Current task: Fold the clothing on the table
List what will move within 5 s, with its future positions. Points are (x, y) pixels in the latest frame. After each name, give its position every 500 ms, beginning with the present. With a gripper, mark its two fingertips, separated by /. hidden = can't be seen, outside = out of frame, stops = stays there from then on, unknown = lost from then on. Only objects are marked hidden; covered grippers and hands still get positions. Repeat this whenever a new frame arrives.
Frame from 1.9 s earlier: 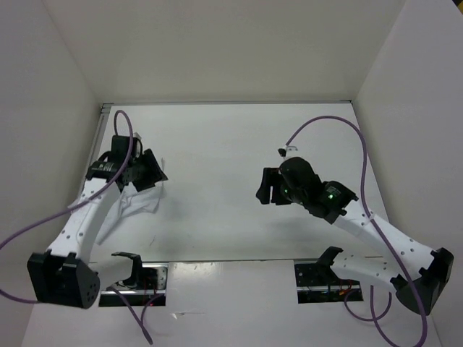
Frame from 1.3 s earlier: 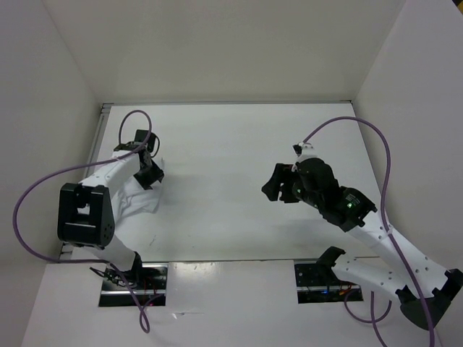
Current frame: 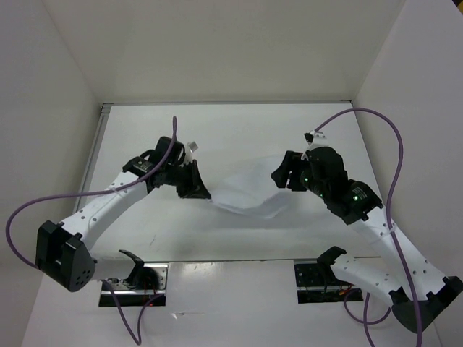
white cloth: (254, 190) (241, 207) (241, 204) (253, 172) (277, 181) (277, 181) (277, 181) (272, 182) (253, 186) (243, 188) (243, 188)
robot's left gripper: (210, 197)/(210, 197) (202, 196)/(214, 193) (203, 174)/(215, 170) (195, 161)/(206, 156) (210, 163)/(221, 160) (263, 130)/(271, 135) (259, 154)/(267, 158) (253, 164)/(253, 164) (215, 177)/(215, 177) stops
robot's right gripper: (273, 174)/(288, 175) (271, 167)/(286, 169) (269, 161)/(269, 161) (268, 138)/(268, 138) (288, 168)/(298, 172) (296, 162)/(304, 167) (306, 170)/(313, 175) (306, 171)/(313, 176) (297, 175)/(304, 179) (283, 179)/(289, 181) (286, 183)/(286, 183)

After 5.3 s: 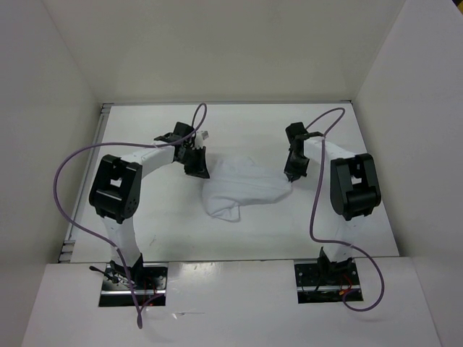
white cloth: (242, 187) (244, 187) (244, 187) (245, 187) (245, 187) (248, 162) (252, 135) (250, 143) (244, 167) (243, 166) (243, 163)
robot's left gripper: (209, 177)/(209, 177) (203, 170)/(217, 170) (212, 166)/(219, 166) (223, 173)/(223, 173) (223, 173)/(223, 173) (219, 160)/(219, 160) (210, 88)/(210, 88) (195, 128)/(195, 128) (208, 145)/(208, 145) (203, 81)/(203, 81) (206, 181)/(206, 181)
robot's right gripper: (292, 181)/(292, 181) (292, 170)/(299, 173) (294, 168)/(300, 170) (296, 172)/(302, 175) (287, 181)/(293, 184) (290, 165)/(290, 165) (304, 101)/(304, 101) (304, 138)/(304, 138) (280, 152)/(280, 152) (291, 90)/(291, 90) (275, 185)/(275, 185)

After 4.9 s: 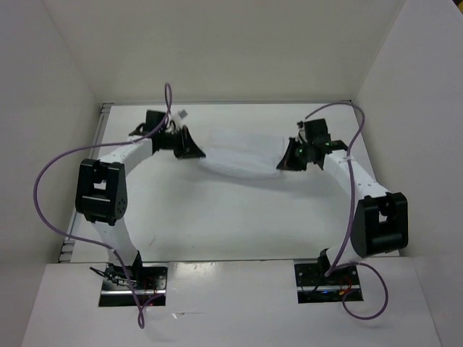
white cloth: (243, 155) (244, 194) (249, 183) (251, 181) (250, 178) (250, 177) (250, 177) (250, 177) (249, 177) (244, 175) (243, 174)
robot's left gripper: (206, 155)/(206, 155) (209, 202)/(209, 202) (215, 168)/(215, 168) (215, 166)/(215, 166) (214, 163)/(214, 163) (216, 161)/(216, 161) (196, 149)/(213, 143) (245, 178)/(245, 178) (237, 183)/(237, 183) (229, 179)/(229, 179) (225, 176)/(225, 176)
robot's right gripper: (278, 167)/(278, 167) (273, 205)/(273, 205) (287, 183)/(287, 183) (293, 175)/(293, 175) (289, 169)/(289, 169) (289, 168)/(289, 168) (292, 155)/(302, 160) (287, 178)/(296, 182) (284, 182)/(293, 187) (281, 183)/(287, 187) (280, 185)/(282, 186)

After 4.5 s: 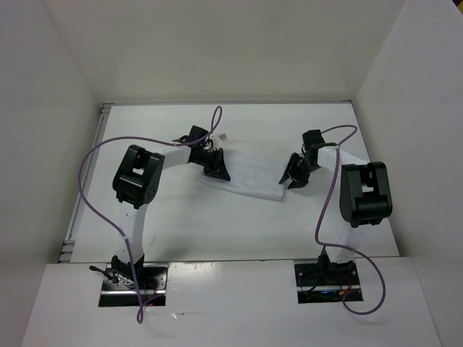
white cloth: (245, 175) (243, 174) (241, 174) (240, 173) (242, 174) (242, 176) (241, 176) (239, 175) (238, 175) stops
robot's left gripper: (229, 179)/(229, 179) (225, 176)/(225, 176) (230, 172)/(230, 172) (237, 188)/(237, 188) (239, 187)/(239, 187) (252, 197)/(252, 197) (219, 159)/(219, 159) (211, 174)/(211, 174) (219, 178)/(219, 178) stops
robot's right gripper: (281, 183)/(288, 187) (280, 185)/(282, 186) (275, 184)/(275, 184) (278, 182)/(278, 182) (278, 177)/(278, 177) (266, 159)/(266, 159) (266, 159)/(266, 159) (262, 154)/(262, 154) (235, 161)/(235, 161) (223, 165)/(223, 165) (218, 171)/(218, 171)

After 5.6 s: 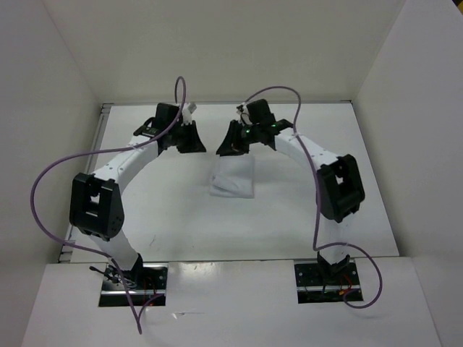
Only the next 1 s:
robot's left gripper: (206, 151)/(206, 151) (230, 162)/(230, 162) (226, 172)/(226, 172)
robot's right gripper: (217, 153)/(219, 154) (234, 164)/(234, 164) (215, 182)/(215, 182)

